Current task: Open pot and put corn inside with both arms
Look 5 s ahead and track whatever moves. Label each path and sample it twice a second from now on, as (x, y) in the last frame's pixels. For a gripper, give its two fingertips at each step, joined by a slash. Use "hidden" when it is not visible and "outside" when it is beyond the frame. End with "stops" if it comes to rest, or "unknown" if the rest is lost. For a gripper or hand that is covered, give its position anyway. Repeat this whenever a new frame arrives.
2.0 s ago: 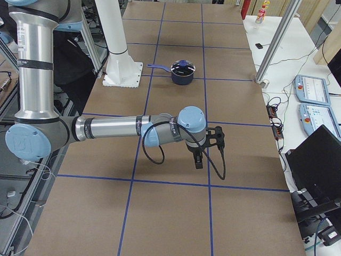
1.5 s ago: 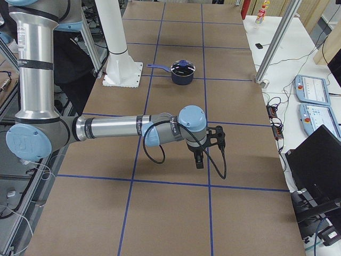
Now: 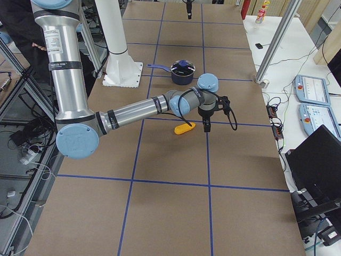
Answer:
yellow corn cob: (185, 128) (185, 128) (185, 128) (185, 128) (185, 128) (185, 128) (186, 128) (187, 126) (188, 124) (191, 120) (194, 116)
robot's left gripper: (191, 16)/(191, 18) (180, 28)/(179, 32) (180, 38)/(180, 44) (184, 45)/(184, 51) (186, 47)/(186, 53) (188, 48)/(189, 55) (189, 51)/(190, 58) (190, 53)/(191, 60) (187, 56)/(188, 63) (183, 59)/(183, 67) (183, 62)/(183, 68)
robot's right gripper: (204, 117)/(207, 131) (198, 114)/(201, 127) (193, 116)/(196, 128) (191, 121)/(196, 133) (189, 122)/(193, 133) (185, 124)/(189, 135) (184, 127)/(187, 133) (184, 126)/(186, 131) (186, 121)/(188, 127) (193, 114)/(195, 120) (195, 112)/(197, 118)

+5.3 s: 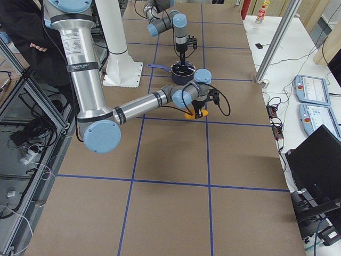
yellow corn cob: (196, 114) (198, 108) (199, 99) (199, 87) (193, 73) (181, 64) (176, 63) (178, 64) (182, 65) (186, 66) (185, 69)
glass lid with blue knob: (183, 67) (185, 59) (190, 49) (196, 38) (201, 30) (199, 28) (194, 26) (192, 26) (191, 26) (191, 27) (190, 29)
robot's left gripper: (183, 63)/(183, 68) (186, 56)/(185, 61) (192, 40)/(191, 44) (199, 29)/(197, 33) (203, 25)/(201, 29) (201, 24)/(198, 27) (195, 21)/(192, 24) (192, 20)/(189, 23) (191, 21)/(189, 24) (191, 24)/(189, 27) (192, 27)/(189, 30)
robot's right gripper: (195, 112)/(197, 118) (197, 109)/(198, 114) (198, 94)/(200, 99) (198, 82)/(198, 87) (194, 72)/(194, 77) (183, 63)/(182, 67) (176, 63)/(175, 67) (178, 64)/(178, 68) (185, 65)/(184, 69) stops

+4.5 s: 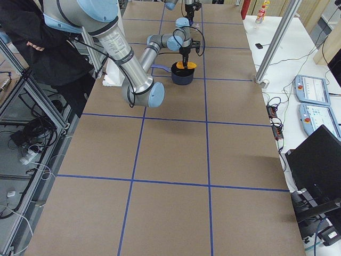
yellow corn cob: (186, 66) (185, 69) (183, 73) stops
robot's left gripper: (191, 24)/(189, 27) (192, 27)/(189, 30) (192, 27)/(189, 30) (192, 27)/(189, 30) (193, 26)/(189, 30) (198, 19)/(194, 23) (203, 10)/(199, 13) (208, 2)/(205, 5) outside/(206, 2) outside outside
robot's right gripper: (187, 65)/(186, 69) (187, 65)/(186, 69) (187, 63)/(186, 69) (187, 61)/(187, 70) (192, 59)/(192, 68) (208, 69)/(210, 79) (219, 89)/(223, 100) (219, 110)/(222, 124) (215, 133)/(218, 149) (217, 148)/(219, 166) (215, 152)/(217, 171)

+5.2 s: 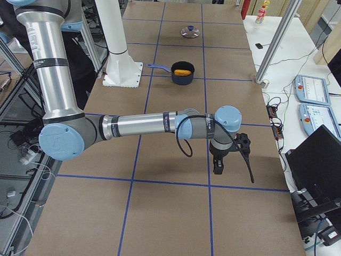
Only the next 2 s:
robot's right gripper: (214, 152)/(216, 171) (212, 151)/(214, 170) (210, 148)/(211, 167) (207, 150)/(207, 170) (204, 150)/(204, 170)

